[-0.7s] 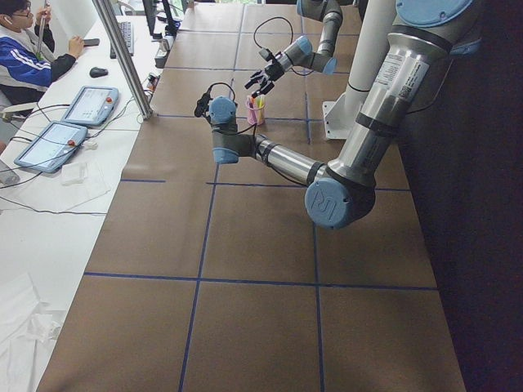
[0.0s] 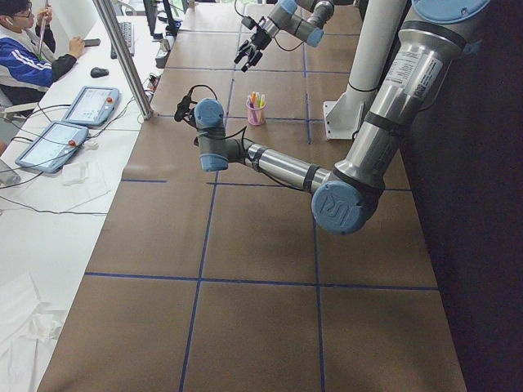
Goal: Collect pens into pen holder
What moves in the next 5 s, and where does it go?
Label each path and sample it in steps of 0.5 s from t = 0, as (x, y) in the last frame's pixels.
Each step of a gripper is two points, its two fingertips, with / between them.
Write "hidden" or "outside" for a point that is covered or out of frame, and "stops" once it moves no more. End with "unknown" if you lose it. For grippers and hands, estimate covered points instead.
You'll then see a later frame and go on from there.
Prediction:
robot's left gripper: (200, 141)/(211, 120) (172, 166)/(184, 144) (146, 197)/(158, 176) (150, 234)/(162, 212) (176, 268)/(184, 240) (208, 300)/(212, 269) (216, 296)/(219, 266) (231, 289)/(234, 258) (235, 293)/(238, 262) stops
robot's right gripper: (241, 71)/(234, 64) (228, 46)/(226, 35) (229, 21)/(226, 8) (234, 6)/outside (247, 2)/outside (254, 5)/outside (261, 3)/outside outside stops

